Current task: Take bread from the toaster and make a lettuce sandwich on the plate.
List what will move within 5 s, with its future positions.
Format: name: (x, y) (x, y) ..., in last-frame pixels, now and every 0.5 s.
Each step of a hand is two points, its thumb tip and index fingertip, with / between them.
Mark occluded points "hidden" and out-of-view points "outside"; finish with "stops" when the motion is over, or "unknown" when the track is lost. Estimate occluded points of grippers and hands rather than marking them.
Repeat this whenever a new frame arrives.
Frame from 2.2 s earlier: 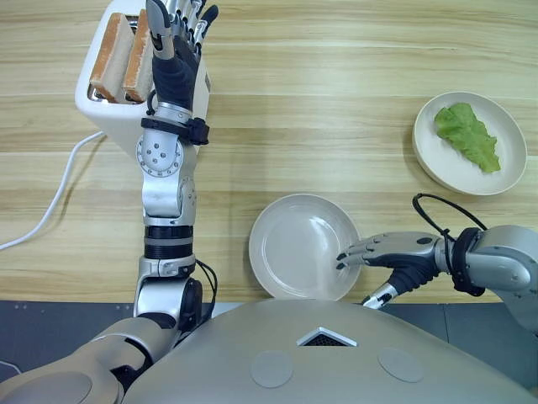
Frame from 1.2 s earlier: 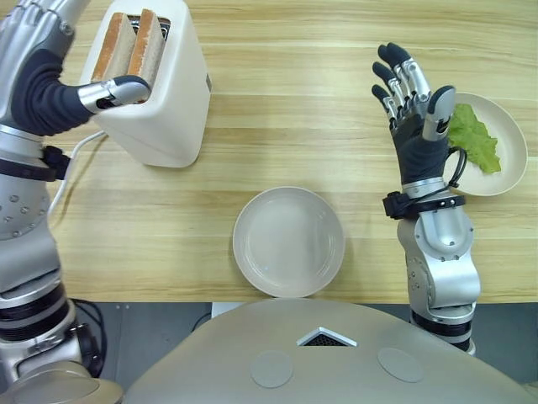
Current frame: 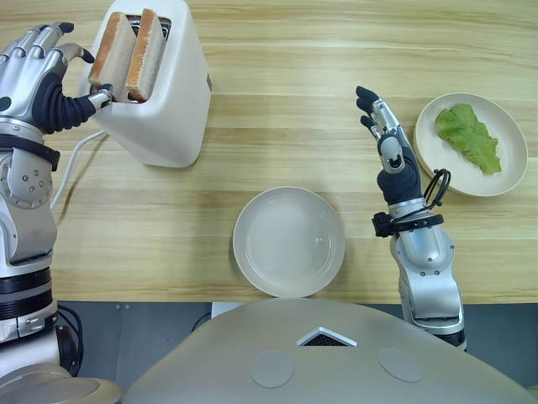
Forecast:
bread slice: (113, 59) (115, 54) (111, 46) (84, 31) (97, 21) (271, 125) (312, 223) (295, 231) (286, 225) stops
green lettuce leaf: (467, 136) (467, 136) (467, 136) (467, 136) (467, 136) (468, 135) (467, 131) (457, 116) (375, 166) (294, 211) (281, 218)
grey plate: (288, 242) (288, 242) (288, 242) (288, 242) (288, 242) (288, 242) (290, 243) (289, 235) (286, 226) stops
left robot hand: (110, 89)/(92, 60) (121, 82)/(100, 54) (114, 55)/(92, 30) (81, 13)/(50, 0) outside (239, 102)/(225, 68) (300, 205)/(297, 182) (301, 221)/(298, 189) (252, 113)/(214, 70) (202, 52)/(145, 0) (198, 57)/(147, 0)
right robot hand: (393, 162)/(357, 88) (375, 152)/(352, 95) (365, 154)/(349, 102) (369, 154)/(367, 105) (411, 140)/(444, 92) (444, 144)/(488, 112) (455, 144)/(480, 125) (470, 123)/(470, 108) (393, 163)/(381, 146) (308, 200)/(295, 186) (293, 223)/(278, 186)

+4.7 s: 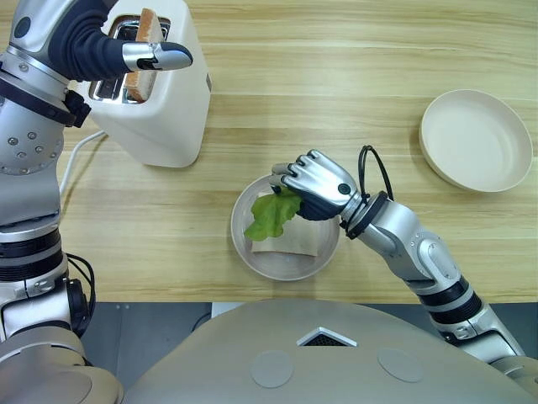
bread slice: (145, 56) (145, 56) (145, 56) (145, 56) (145, 56) (141, 52) (131, 44) (120, 20) (210, 71) (279, 148) (290, 206)
green lettuce leaf: (274, 213) (286, 221) stops
left robot hand: (192, 58)/(139, 0) (203, 56)/(153, 0) (203, 42)/(151, 0) (159, 80)/(118, 9) (164, 92)/(130, 35) (163, 78)/(131, 34) (135, 63)/(118, 30) outside (260, 91)/(256, 66) (270, 127)/(268, 105) (288, 186)/(290, 170)
right robot hand: (286, 200)/(275, 188) (298, 239)/(280, 186) (337, 203)/(334, 115) (365, 189)/(385, 107) (364, 193)/(388, 115) (363, 198)/(388, 128) (362, 197)/(390, 130) (367, 196)/(396, 135) (420, 180)/(437, 113) (429, 209)/(404, 139) (387, 273)/(305, 209)

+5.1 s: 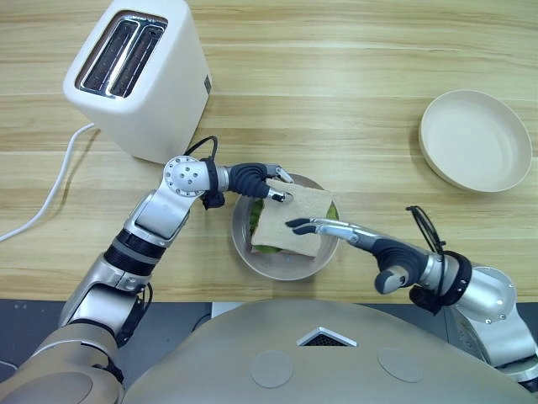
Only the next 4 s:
bread slice: (286, 225) (294, 220) (327, 209) (329, 179) (330, 173) (330, 173) (332, 153) (335, 120) (338, 93)
bread slice: (292, 217) (297, 213) (325, 198) (326, 166) (326, 159) (326, 159) (328, 140) (332, 108) (335, 82)
green lettuce leaf: (288, 223) (295, 218) (323, 204) (321, 174) (321, 168) (321, 168) (324, 149) (328, 117) (331, 91)
grey plate: (286, 226) (293, 222) (326, 210) (329, 179) (330, 173) (330, 173) (331, 153) (335, 121) (337, 96)
left robot hand: (292, 198)/(294, 183) (290, 167)/(283, 144) (288, 60)/(256, 8) (273, 130)/(274, 47) (272, 147)/(275, 125) (286, 236)/(294, 231) (279, 243)/(323, 240) (257, 180)/(355, 183) (239, 130)/(380, 138)
right robot hand: (378, 286)/(286, 223) (303, 251)/(270, 205) (296, 218)/(280, 177) (290, 177)/(281, 138) (365, 160)/(356, 145) (378, 233)/(368, 225) (413, 230)/(369, 217) (476, 164)/(378, 139) (526, 110)/(385, 77)

